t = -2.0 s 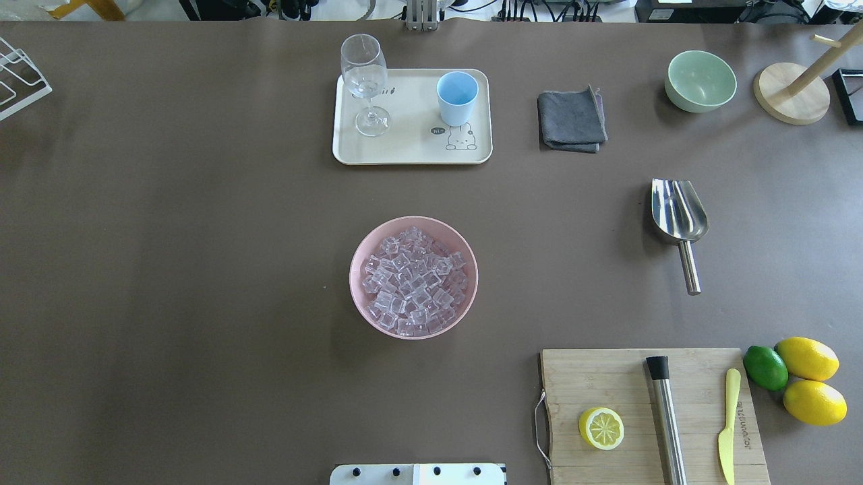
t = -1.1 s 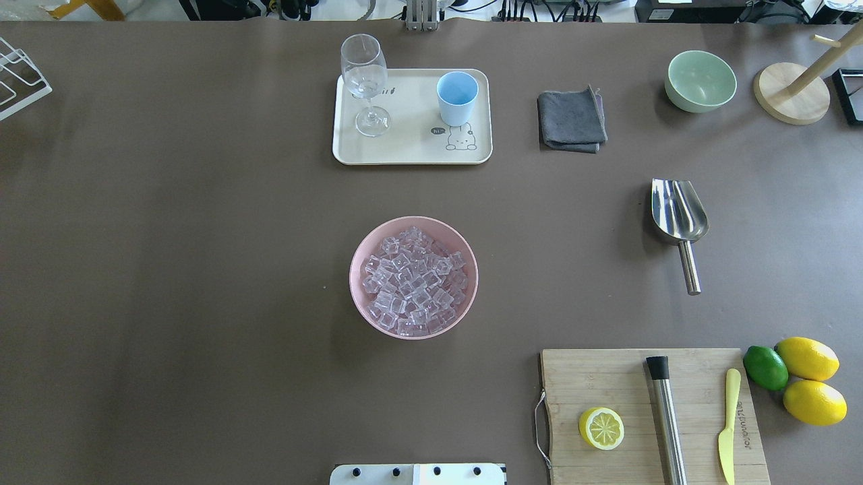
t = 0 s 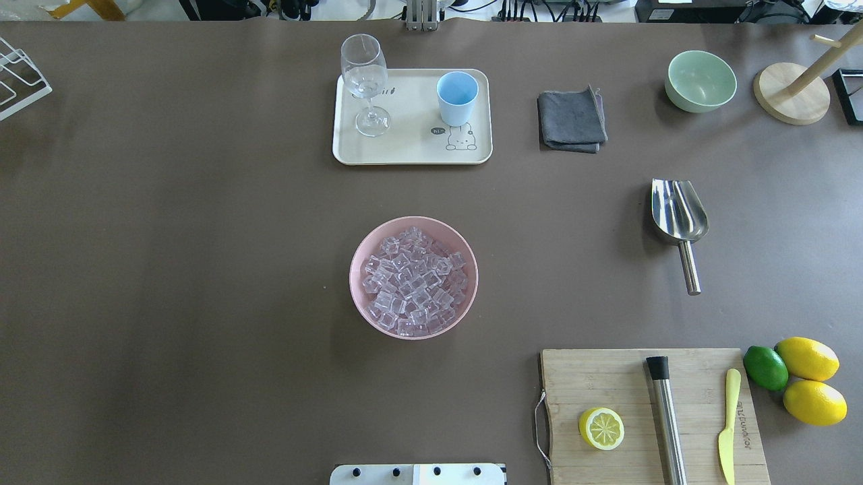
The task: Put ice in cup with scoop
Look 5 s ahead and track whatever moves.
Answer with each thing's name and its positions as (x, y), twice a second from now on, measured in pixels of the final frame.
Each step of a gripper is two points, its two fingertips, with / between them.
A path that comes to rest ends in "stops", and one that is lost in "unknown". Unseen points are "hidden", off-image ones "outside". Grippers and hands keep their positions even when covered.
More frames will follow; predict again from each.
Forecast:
metal scoop: (681, 224) (681, 224) (681, 224) (681, 224) (681, 224) (681, 224) (680, 224) (678, 222) (659, 205) (637, 200) (644, 214)
left gripper: outside outside (109, 205)/(81, 172) (161, 229)/(139, 197) (184, 234)/(164, 198) (231, 215)/(214, 174) (293, 255)/(281, 208) (325, 279)/(316, 229) (349, 305)/(345, 250) (345, 301)/(347, 246) (351, 297)/(354, 243)
right gripper: outside (777, 238)/(832, 247) (717, 261)/(775, 271) (678, 265)/(736, 276) (659, 261)/(716, 272) (666, 273)/(702, 279) (675, 275)/(695, 276) (678, 275)/(693, 274) (684, 266)/(698, 260) (702, 254)/(710, 240) (728, 241)/(731, 225)

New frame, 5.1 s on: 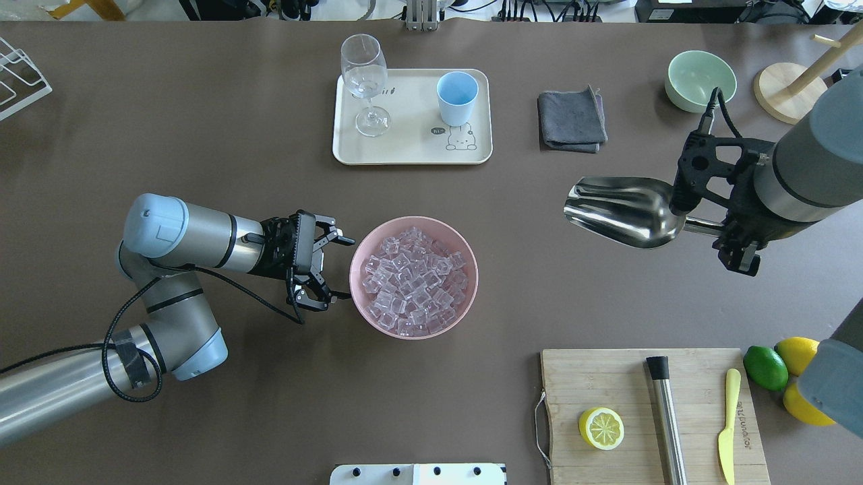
metal scoop: (645, 216) (580, 229) (546, 235) hidden (512, 247) (497, 255) (486, 260) (478, 263) (471, 265) (460, 263) (452, 258)
clear ice cube: (386, 267) (386, 267) (386, 267) (386, 267) (386, 267) hidden hidden hidden hidden hidden (369, 255)
left gripper: (352, 296)/(355, 243) (357, 312)/(356, 252) (360, 316)/(356, 252) stops
right gripper: (731, 240)/(734, 224) (658, 227)/(657, 211) (619, 229)/(616, 213) (583, 225)/(578, 210) (569, 228)/(562, 214) (550, 239)/(544, 225) (538, 245)/(531, 231) (530, 248)/(524, 233) (522, 250)/(516, 235) (509, 251)/(503, 236) (501, 249)/(495, 235)

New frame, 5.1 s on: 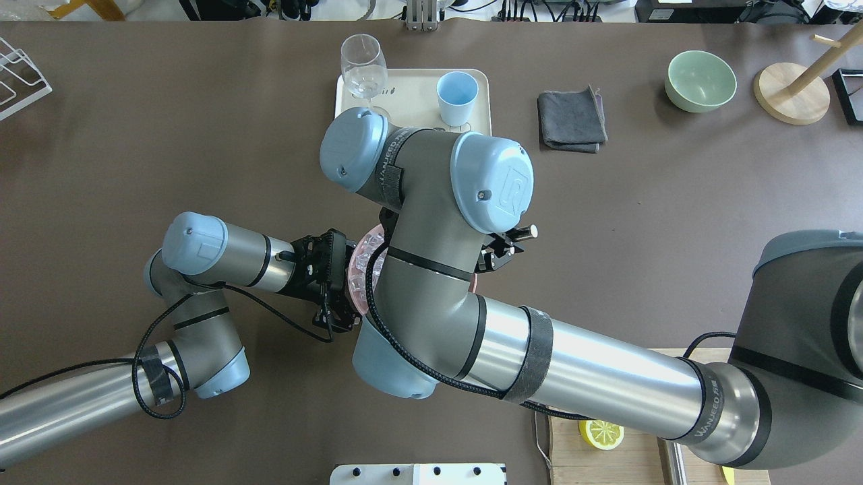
metal scoop: (452, 257) (449, 256) (445, 255) (442, 253) (439, 250) (436, 247) (434, 247) (433, 247) (428, 240) (420, 230) (409, 212)
small cluster of clear ice cubes: hidden (396, 255) (398, 251) (397, 247) (396, 241) (395, 237) (397, 237) (400, 236) (393, 227) (386, 218) (389, 206)
clear ice cube: (376, 240) (374, 239) (372, 233) (373, 227) (364, 215) (340, 207) (338, 206) (338, 206) (338, 206) (338, 206) hidden
clear ice cube: hidden (383, 243) (383, 239) (382, 235) (379, 229) (375, 225) (377, 226) (379, 226) (376, 219) (374, 211) (374, 210)
clear ice cube: (369, 255) (369, 252) (370, 248) (371, 245) (372, 240) (372, 235) (366, 233) (360, 232) stops
left gripper: (364, 318)/(359, 247) (367, 318)/(359, 247) (369, 318)/(357, 247) (371, 318)/(357, 247) (371, 317)/(357, 247) (371, 320)/(356, 248) (360, 303)/(354, 240) (349, 285)/(352, 232) (347, 279)/(356, 228) stops
right gripper: (500, 249)/(495, 234) (496, 254)/(494, 239) (492, 263)/(494, 247) (490, 267)/(493, 251) (486, 268)/(490, 252) (484, 268)/(488, 252) (484, 269)/(489, 253) (484, 269)/(489, 254) (481, 265)/(487, 250) (476, 259)/(482, 245) (469, 249)/(477, 236)

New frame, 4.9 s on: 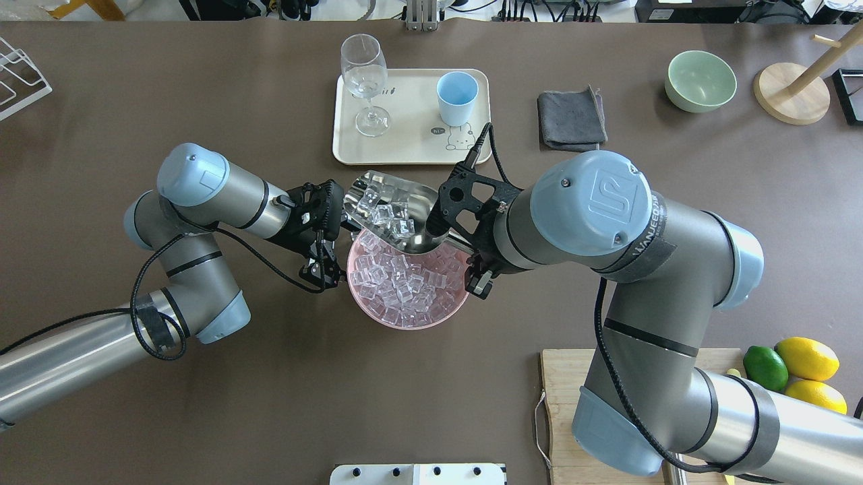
metal scoop: (409, 218) (414, 179) (464, 115) (524, 68) (527, 80) (509, 96) (501, 98) (493, 101) (491, 104) (489, 104) (532, 113)
small cluster of clear ice cubes: (386, 210) (408, 185) (459, 125) (514, 76) (517, 84) (500, 93) (492, 93) hidden hidden (456, 90) (456, 90)
left gripper: (347, 276)/(360, 228) (347, 276)/(361, 228) (344, 271)/(356, 221) (323, 252)/(323, 201) (268, 223)/(262, 178) (172, 164)/(159, 133) (127, 145)/(114, 118) (23, 145)/(7, 121) outside outside outside
right gripper: (469, 253)/(476, 240) (471, 228)/(480, 216) (517, 170)/(528, 159) (567, 127)/(578, 118) (562, 132)/(573, 122) (533, 131)/(544, 120) (528, 131)/(538, 120) (522, 132)/(533, 121) (520, 131)/(531, 120) (520, 129)/(531, 118) (566, 142)/(577, 132)

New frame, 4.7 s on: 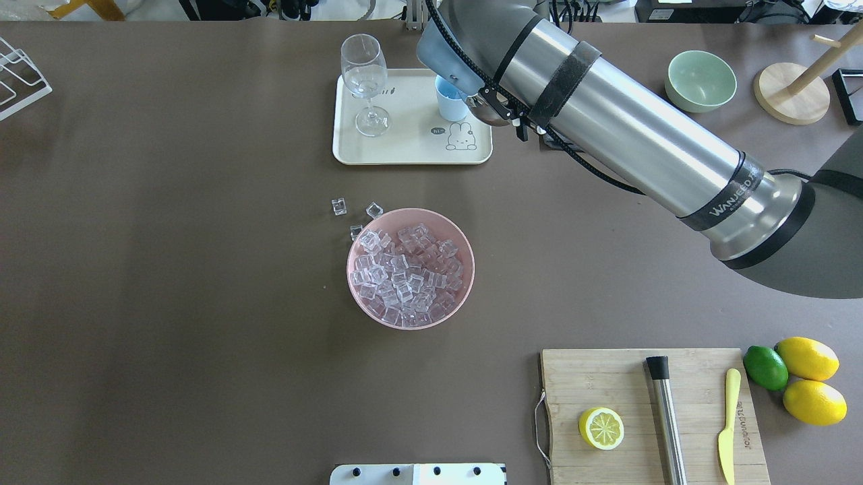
metal scoop: (488, 104) (552, 118) (615, 132) (665, 154) (691, 176) (687, 196) (684, 206) stops
right gripper: (520, 128)/(531, 117) (586, 149)/(598, 138) (652, 170)/(664, 159) (691, 198)/(705, 190) (708, 225)/(723, 218) (702, 245)/(717, 240) (703, 250)/(720, 247) (750, 209)/(771, 211) (797, 168)/(823, 176) (833, 136)/(862, 148) outside

